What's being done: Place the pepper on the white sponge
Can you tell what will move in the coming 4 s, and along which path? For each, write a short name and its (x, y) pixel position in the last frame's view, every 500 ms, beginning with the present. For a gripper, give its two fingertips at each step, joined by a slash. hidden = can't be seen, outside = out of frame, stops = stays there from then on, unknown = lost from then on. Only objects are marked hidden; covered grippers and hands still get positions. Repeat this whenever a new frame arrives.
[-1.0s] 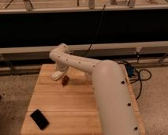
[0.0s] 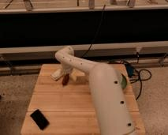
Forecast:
dark red pepper: (66, 80) (66, 81) (65, 81) (63, 79) (58, 73) (56, 72) (55, 72) (54, 72) (47, 70)
robot's right gripper: (75, 82)/(62, 76) (73, 82)/(65, 78) (68, 81)/(68, 80) (65, 77)/(64, 77) (60, 72)/(59, 72) (61, 72)/(59, 71) (64, 74)/(54, 70) (64, 74)/(50, 69) (64, 74)/(50, 69)

